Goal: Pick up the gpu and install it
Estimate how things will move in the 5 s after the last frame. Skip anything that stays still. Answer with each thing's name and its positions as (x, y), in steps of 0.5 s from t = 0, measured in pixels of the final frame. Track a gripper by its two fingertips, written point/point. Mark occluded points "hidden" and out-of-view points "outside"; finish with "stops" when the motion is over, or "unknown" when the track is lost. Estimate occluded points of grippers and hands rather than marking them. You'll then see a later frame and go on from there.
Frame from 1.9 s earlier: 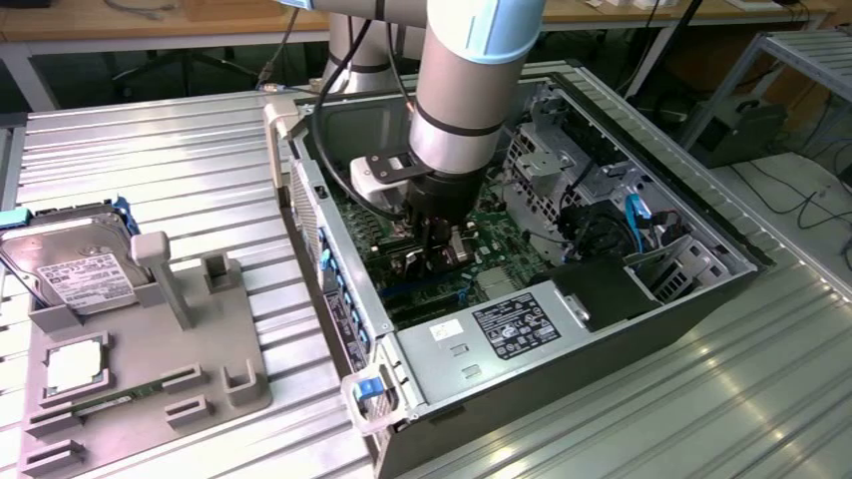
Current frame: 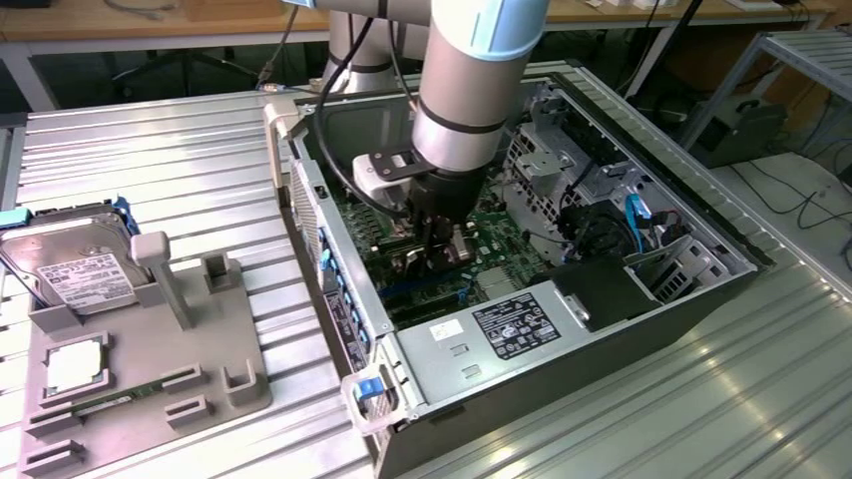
gripper: (421, 259)/(428, 270) (421, 259)/(428, 271) (419, 261)/(425, 273) (419, 262)/(425, 274) (418, 264)/(424, 275) (418, 264)/(424, 276) (417, 263)/(424, 275) (418, 254)/(427, 271) (420, 246)/(429, 263) (422, 238)/(431, 255) (424, 242)/(429, 250)

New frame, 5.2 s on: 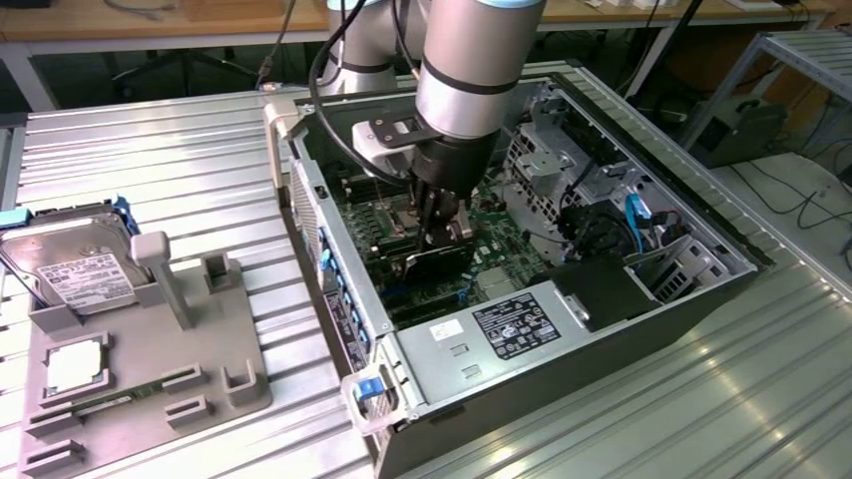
gripper: (426, 245)/(427, 247) (427, 246)/(427, 246) (427, 246)/(427, 246) (424, 246)/(424, 247) (415, 248)/(415, 249) (415, 241)/(416, 241) (410, 239)/(410, 240) (401, 241)/(401, 241) (389, 243)/(389, 243) (382, 242)/(382, 242) (373, 244)/(373, 244)

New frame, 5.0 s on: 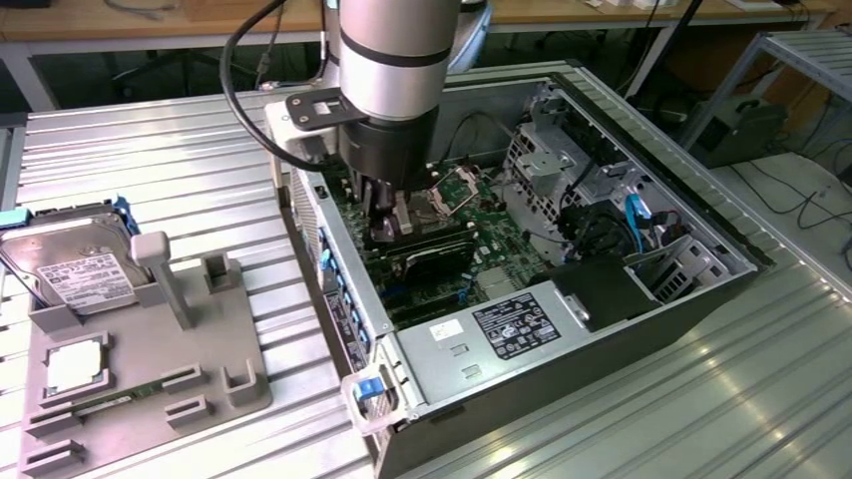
gripper: (373, 244)/(373, 244) (363, 247)/(363, 247) (361, 247)/(362, 248) (360, 247)/(360, 247) (360, 247)/(360, 247) (361, 247)/(361, 247) (369, 244)/(369, 245) (368, 240)/(368, 240) (358, 237)/(359, 238) stops

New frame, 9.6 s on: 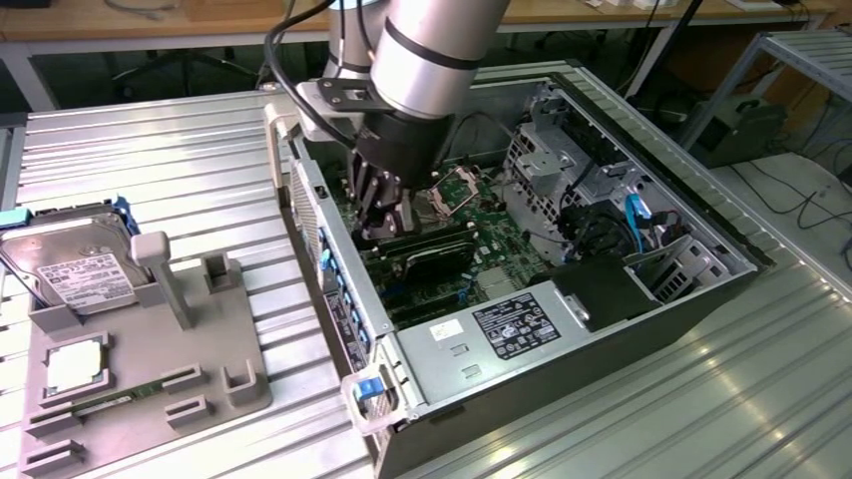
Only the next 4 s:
gripper: (359, 246)/(359, 246) (357, 246)/(357, 246) (355, 247)/(355, 247) (353, 246)/(353, 246) (358, 247)/(358, 248) (363, 244)/(363, 244) (375, 242)/(375, 242) (388, 239)/(388, 239) (392, 238)/(392, 239)

